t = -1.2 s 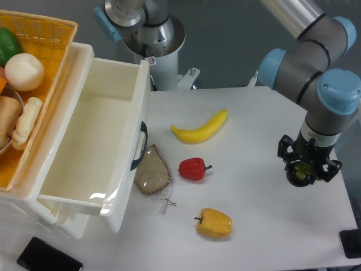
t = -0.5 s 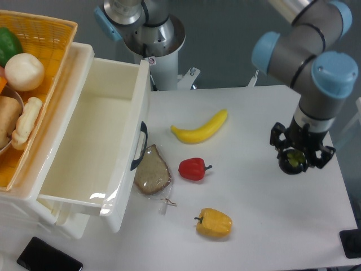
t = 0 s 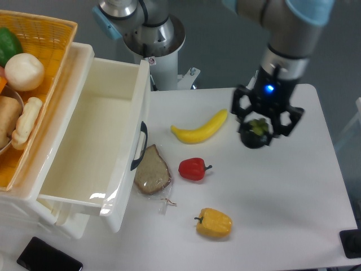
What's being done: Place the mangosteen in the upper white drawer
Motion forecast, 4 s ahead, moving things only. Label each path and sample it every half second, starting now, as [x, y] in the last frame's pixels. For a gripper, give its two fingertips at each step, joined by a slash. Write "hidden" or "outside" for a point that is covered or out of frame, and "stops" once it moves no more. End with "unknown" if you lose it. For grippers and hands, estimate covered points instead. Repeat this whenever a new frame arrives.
dark mangosteen with green cap: [254, 134] [160, 125] [110, 125] [100, 129] [97, 136] [95, 146] [98, 162] [102, 175] [108, 182]
gripper: [257, 140]/[250, 136] [158, 132]/[151, 128] [108, 132]/[102, 126] [106, 137]/[102, 130] [101, 143]/[97, 135] [101, 153]/[95, 136] [105, 162]/[95, 132] [107, 159]/[96, 129] [146, 140]/[123, 113]

